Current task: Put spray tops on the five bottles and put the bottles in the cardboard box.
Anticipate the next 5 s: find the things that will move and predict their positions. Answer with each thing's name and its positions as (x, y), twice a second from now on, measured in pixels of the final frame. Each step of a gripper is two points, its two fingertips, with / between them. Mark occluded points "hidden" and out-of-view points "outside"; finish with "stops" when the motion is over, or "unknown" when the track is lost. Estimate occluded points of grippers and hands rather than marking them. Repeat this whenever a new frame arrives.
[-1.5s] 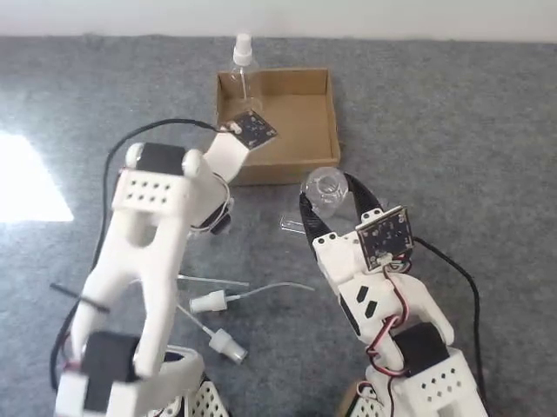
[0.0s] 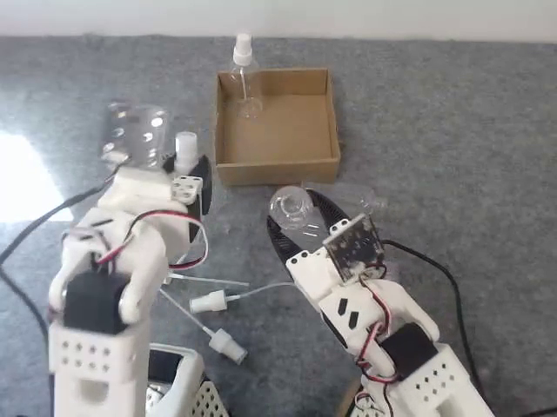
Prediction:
clear plastic bottle: (292, 208) (277, 220) (262, 232) (256, 237) (256, 237) (256, 237) (258, 237) (265, 236) (271, 235) (270, 233) (273, 230)
white spray top with tube: (186, 165) (175, 157) (163, 149) (171, 156) (199, 170) (216, 176) (228, 181) (246, 191) (259, 206) (265, 215) (267, 213)
left gripper: (171, 156)/(205, 155) (159, 150)/(192, 144) (147, 144)/(180, 132) (152, 149)/(189, 138) (179, 158)/(218, 153) (198, 162)/(235, 161) (213, 167)/(246, 169) (233, 176)/(264, 183) (248, 194)/(285, 206) (247, 205)/(297, 227) (226, 202)/(284, 225)
right gripper: (268, 215)/(307, 189) (254, 229)/(290, 200) (240, 242)/(273, 212) (234, 248)/(266, 216) (233, 248)/(266, 216) (234, 248)/(267, 216) (236, 248)/(270, 215) (244, 248)/(277, 214) (251, 246)/(283, 211) (252, 244)/(284, 209) (254, 241)/(286, 206)

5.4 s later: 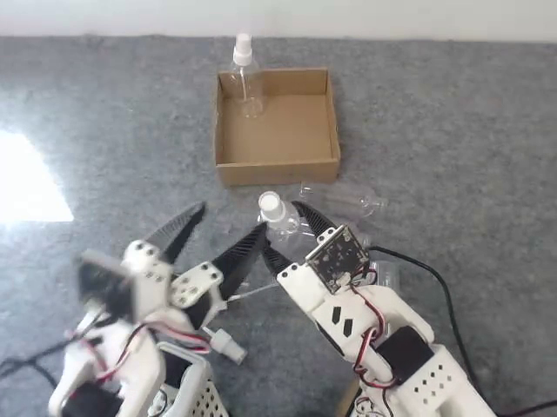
clear plastic bottle: (279, 223) (283, 222) (284, 222) (284, 222) (286, 222) (284, 223) (286, 217) (298, 189) (306, 142) (305, 105) (287, 86)
white spray top with tube: (272, 209) (277, 206) (280, 213) (282, 219) (292, 226) (294, 231) (299, 226) (310, 194) (311, 132) (305, 85) (285, 62)
left gripper: (205, 202)/(266, 222) (164, 182)/(229, 189) (187, 179)/(249, 189) (210, 175)/(268, 189) (224, 179)/(279, 197) (216, 178)/(271, 193) (184, 171)/(240, 175) (160, 163)/(215, 158) (158, 162)/(211, 157) (144, 170)/(193, 162) (111, 193)/(153, 179)
right gripper: (259, 235)/(292, 201) (260, 228)/(296, 198) (259, 231)/(295, 200) (259, 235)/(294, 202) (259, 237)/(296, 203) (258, 237)/(295, 203) (264, 229)/(301, 198) (277, 198)/(316, 172) (285, 144)/(325, 125) (284, 105)/(324, 91) (271, 89)/(308, 74)

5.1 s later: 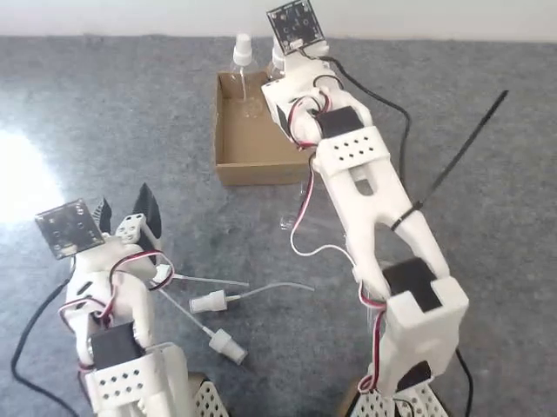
clear plastic bottle: (284, 82) (285, 83) (292, 81) (292, 84) (291, 87) (292, 88) (294, 88) stops
white spray top with tube: (281, 57) (284, 56) (292, 55) (291, 57) (290, 60) (291, 60) (294, 58) stops
left gripper: (104, 197)/(144, 182) (104, 196)/(128, 188) stops
right gripper: (268, 85)/(305, 71) (269, 86)/(305, 74) (274, 83)/(312, 75) (274, 87)/(312, 78) (273, 90)/(311, 80) (274, 91)/(312, 82) (274, 91)/(314, 82) (275, 91)/(317, 83) (276, 94)/(319, 85) (274, 97)/(320, 86) (276, 99)/(324, 88)

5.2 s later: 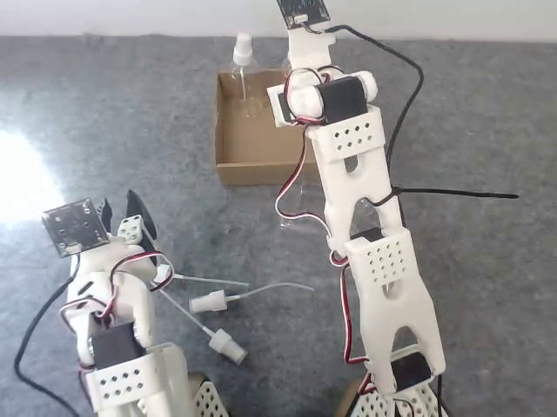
right gripper: (277, 99)/(326, 89) (283, 104)/(332, 94) (291, 116)/(339, 106) (306, 155)/(351, 146) (315, 185)/(359, 177) (315, 203)/(359, 196) (306, 207)/(350, 206) (296, 207)/(339, 214) (290, 215)/(331, 224) (289, 230)/(324, 236) (286, 238)/(319, 245)

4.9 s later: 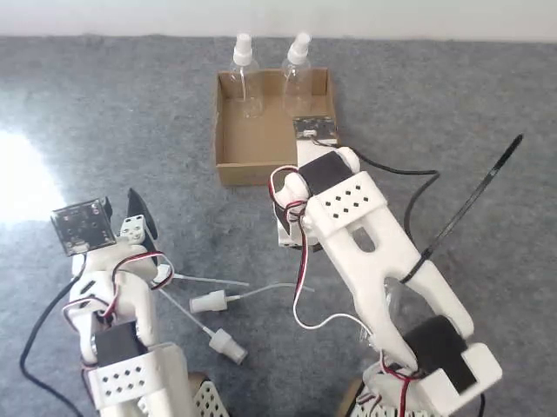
clear plastic bottle: (324, 230) (324, 230) (319, 233) (319, 241) (310, 253) (301, 266) (294, 275) (293, 271) (293, 271) (289, 268) (288, 267)
white spray top with curved tube: (231, 297) (231, 297) (231, 297) (231, 297) (231, 305) (231, 313) (231, 320) stops
right gripper: (287, 242)/(319, 246) (280, 226)/(320, 242) (292, 213)/(326, 241) (298, 222)/(329, 243) (290, 234)/(324, 246) (283, 245)/(319, 249) (276, 255)/(314, 250) (274, 259)/(311, 241) (271, 264)/(308, 246) (270, 262)/(306, 244) (274, 266)/(306, 248)

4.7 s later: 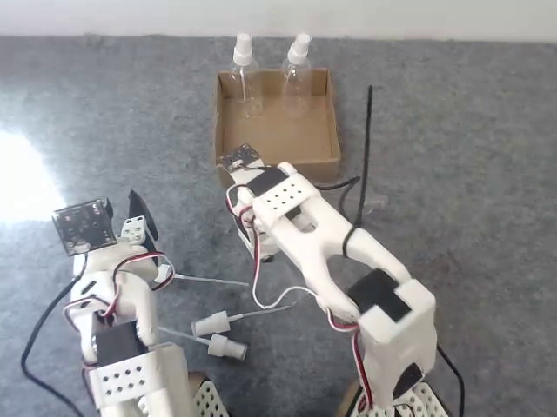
clear plastic bottle: (288, 268) (287, 266) (287, 265) (290, 266) (292, 267) (306, 270) (313, 256) (309, 236) (304, 224) (299, 212) (299, 212)
left gripper: (108, 197)/(132, 189) (108, 197)/(132, 189) (108, 197)/(132, 189) (108, 197)/(132, 189) (108, 197)/(132, 189) (108, 197)/(132, 190) (103, 197)/(127, 189) (106, 211)/(130, 201) (119, 237)/(142, 223) (131, 263)/(153, 244) (138, 276)/(162, 247)
right gripper: (269, 261)/(305, 243) (278, 269)/(306, 252) (275, 265)/(305, 250) (273, 264)/(305, 248) (271, 263)/(305, 245) (281, 269)/(316, 248) (287, 260)/(327, 239) (283, 241)/(325, 224) (280, 227)/(322, 213) (277, 213)/(319, 202) (277, 213)/(319, 202)

